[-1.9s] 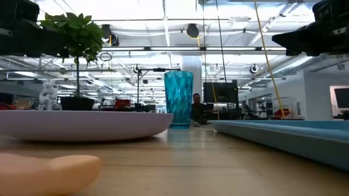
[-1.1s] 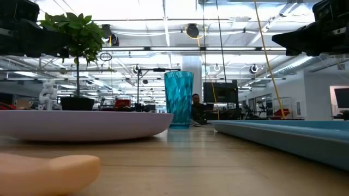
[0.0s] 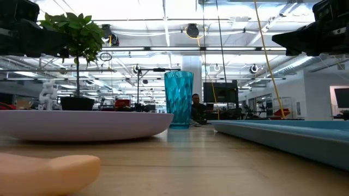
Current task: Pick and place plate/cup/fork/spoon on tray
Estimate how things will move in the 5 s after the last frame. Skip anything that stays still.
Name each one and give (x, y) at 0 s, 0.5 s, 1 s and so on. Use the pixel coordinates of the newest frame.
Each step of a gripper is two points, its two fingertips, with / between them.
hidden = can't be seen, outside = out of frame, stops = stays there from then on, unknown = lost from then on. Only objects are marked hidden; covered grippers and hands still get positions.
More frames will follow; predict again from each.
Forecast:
robot's left gripper: (72, 39)/(70, 38) (72, 39)/(70, 38) (72, 39)/(70, 38) (72, 39)/(70, 38) (72, 39)/(70, 38) (73, 38)/(71, 38) (73, 38)/(71, 37) (77, 41)/(75, 40) (80, 41)/(79, 40) (88, 1)/outside (117, 5)/(116, 4)
robot's right gripper: (275, 37)/(275, 37) (275, 37)/(275, 37) (275, 37)/(275, 37) (275, 37)/(275, 37) (275, 37)/(275, 37) (273, 26)/(273, 26) outside outside (198, 9)/(198, 9) (190, 46)/(190, 46) (188, 56)/(188, 56)

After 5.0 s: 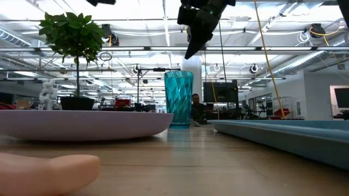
teal faceted cup: (179, 100) (180, 99) (186, 98) (209, 85) (242, 64) (278, 53) (280, 54) (257, 71) (239, 80) (237, 87) (234, 90)
robot's left gripper: (117, 5)/(116, 4) (124, 32)/(123, 32) (123, 32)/(122, 31) (123, 31)/(122, 31) (127, 27)/(127, 26) (131, 23)/(130, 22) (133, 21)/(132, 20) (133, 20)/(132, 20) (136, 17)/(135, 16) stops
robot's right gripper: (188, 56)/(188, 56) (186, 66)/(184, 68) (192, 80)/(191, 80) (199, 67)/(199, 67) (231, 34)/(231, 34) (282, 29)/(282, 29) (281, 26)/(281, 26) (251, 44)/(251, 44) (241, 55)/(241, 55) (240, 63)/(240, 64) (236, 62)/(236, 63)

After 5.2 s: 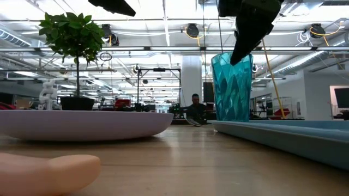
lavender plate: (81, 125) (81, 125) (81, 125) (81, 125) (81, 125) (82, 125) (89, 115) (116, 42) (174, 26) (238, 28) (291, 35)
robot's left gripper: (136, 16)/(136, 15) (137, 7)/(137, 6) (117, 18)/(114, 17) (56, 73)/(50, 72) (49, 71)/(5, 63) (56, 117)/(22, 127) (43, 132)/(40, 133) outside outside outside outside
robot's right gripper: (233, 61)/(233, 63) (228, 48)/(228, 52) (231, 30)/(230, 35) outside outside outside outside outside outside outside outside

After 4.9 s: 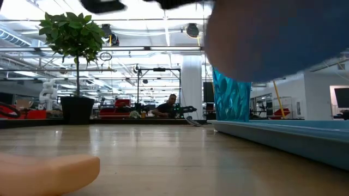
lavender plate: (289, 30) (301, 55) (314, 81) (312, 107) (311, 119) stops
fork with orange handle: (35, 173) (35, 173) (35, 173) (35, 173) (35, 173) (35, 173) (35, 173) (35, 173) (36, 173) (41, 170) (48, 165)
robot's left gripper: outside outside (335, 69)/(335, 69) (322, 107)/(320, 110) (318, 109)/(317, 112) (318, 98)/(317, 103) (266, 33)/(256, 23) (127, 57)/(80, 44) outside outside (52, 96)/outside

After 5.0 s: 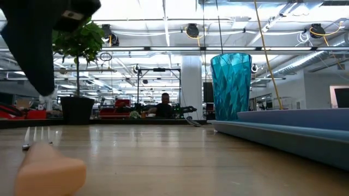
fork with orange handle: (48, 165) (48, 165) (84, 141) (142, 71) (159, 29) (179, 44) (187, 50) stops
robot's left gripper: (52, 96)/outside (61, 163)/(15, 178) (58, 169)/(53, 171) (125, 71)/(122, 71) (155, 42)/(155, 42) (172, 52)/(172, 52) (178, 62)/(177, 62) stops
robot's right gripper: outside outside outside outside outside outside (247, 5)/(238, 22) (241, 21)/(237, 29) (241, 24)/(239, 28) (240, 17)/(236, 26) (241, 20)/(239, 24)

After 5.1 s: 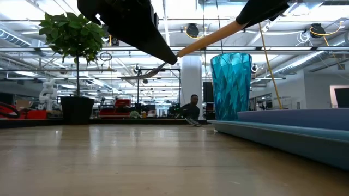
fork with orange handle: (187, 50) (213, 36) hidden hidden hidden hidden hidden hidden hidden hidden hidden
robot's left gripper: (179, 60)/(179, 60) (188, 3)/outside outside outside outside outside stops
robot's right gripper: (241, 20)/(239, 24) outside/(273, 2) outside outside outside outside outside outside outside outside outside

